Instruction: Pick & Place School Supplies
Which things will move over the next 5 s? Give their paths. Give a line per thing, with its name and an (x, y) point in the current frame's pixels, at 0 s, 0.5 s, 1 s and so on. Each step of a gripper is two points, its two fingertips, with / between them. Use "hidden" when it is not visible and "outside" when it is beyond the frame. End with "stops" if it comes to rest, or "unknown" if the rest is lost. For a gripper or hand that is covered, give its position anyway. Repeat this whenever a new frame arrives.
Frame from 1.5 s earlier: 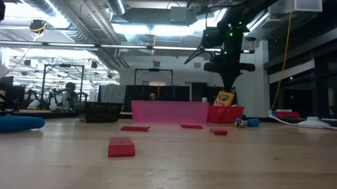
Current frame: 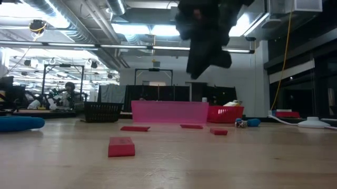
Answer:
pink eraser: (191, 127) (191, 127) (191, 127) (191, 127) (191, 127) (191, 126) (192, 124) (192, 123) (166, 65) (160, 11) hidden
robot's right gripper: (188, 73)/(192, 78) (177, 106)/(182, 111) (183, 111)/(188, 114) (191, 122)/(196, 125) (187, 121)/(192, 123) (185, 119)/(190, 122) (186, 121)/(191, 124) (188, 128)/(193, 130) (172, 87)/(172, 87) outside outside

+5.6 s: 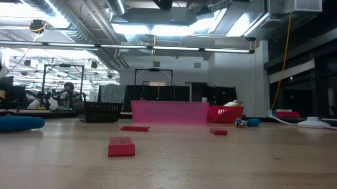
pink eraser: hidden hidden hidden hidden hidden hidden (98, 72) (97, 80) (97, 89) hidden hidden
robot's left gripper: outside outside outside outside outside (97, 16)/(97, 16) (97, 66)/(97, 66) (98, 81)/(98, 81) (94, 84)/(101, 80) (92, 83)/(103, 76) (101, 50)/(95, 38)

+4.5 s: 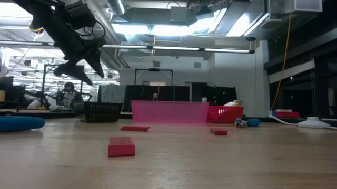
pink eraser: (135, 129) (135, 129) (135, 129) (135, 129) (135, 129) (135, 129) (137, 127) (140, 125) (142, 124) (139, 117) (102, 86)
robot's left gripper: (92, 83)/(103, 76) (101, 50)/(95, 38) (113, 73)/(103, 61) (129, 99)/(120, 89) (135, 115)/(127, 110) (135, 118)/(127, 113) (136, 125)/(128, 120) (139, 125)/(133, 121) (138, 124)/(135, 121) (143, 112)/(143, 112) (92, 92)/(93, 92)
robot's right gripper: outside outside outside/(190, 2) outside outside outside outside outside outside outside outside

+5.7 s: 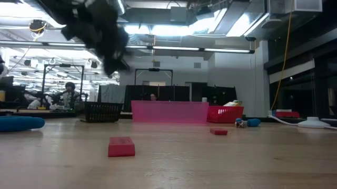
robot's left gripper: (131, 71)/(132, 58) (150, 76)/(143, 63) (194, 91)/(192, 78) (197, 89)/(198, 76) (146, 69)/(147, 66) (128, 35)/(130, 29) (128, 21)/(129, 12) (127, 19)/(128, 10) (127, 17)/(127, 8) (124, 13)/(125, 3) (125, 13)/(126, 3)
robot's right gripper: outside outside outside outside outside/(277, 6) (200, 63)/(222, 80) (191, 107)/(214, 120) (194, 111)/(217, 122) (196, 112)/(219, 123) (198, 113)/(217, 122) (196, 120)/(215, 129)

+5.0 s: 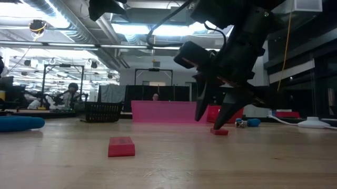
pink eraser: (219, 132) (220, 132) (225, 132) (225, 132) (225, 132) (227, 131) (227, 130) (224, 131) (221, 132) (217, 132) (202, 121)
robot's right gripper: (196, 120)/(215, 129) (200, 122)/(218, 130) (199, 112)/(217, 121) (206, 116)/(224, 124) (210, 121)/(229, 129) (213, 124)/(231, 131) (222, 133)/(239, 138) (210, 120)/(225, 126) (211, 128)/(229, 134) (209, 130)/(226, 137) (218, 134)/(219, 134)

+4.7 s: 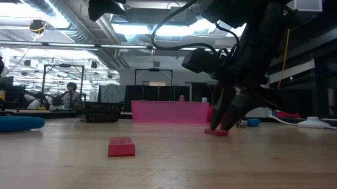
pink eraser: (216, 132) (193, 113) (151, 79) (138, 56) (125, 34) (120, 25) (119, 32) (101, 70) (99, 88) (97, 99) hidden
robot's left gripper: (124, 13)/(125, 3) (124, 13)/(125, 3) (116, 23)/(118, 15) (114, 23)/(115, 11) (120, 27)/(122, 13) (123, 28)/(125, 16) (123, 26)/(124, 25) (102, 66)/(103, 66) (103, 85)/(104, 85) (105, 81)/(114, 74) (94, 36)/(88, 20)
robot's right gripper: (214, 133)/(224, 137) (203, 122)/(203, 122) (156, 76)/(156, 76) (129, 26)/(129, 26) (130, 25)/(130, 25) (130, 24)/(130, 24) (127, 21)/(128, 21) (126, 23)/(140, 39) (128, 27)/(142, 42) (129, 28)/(142, 43) (136, 11)/(152, 39)

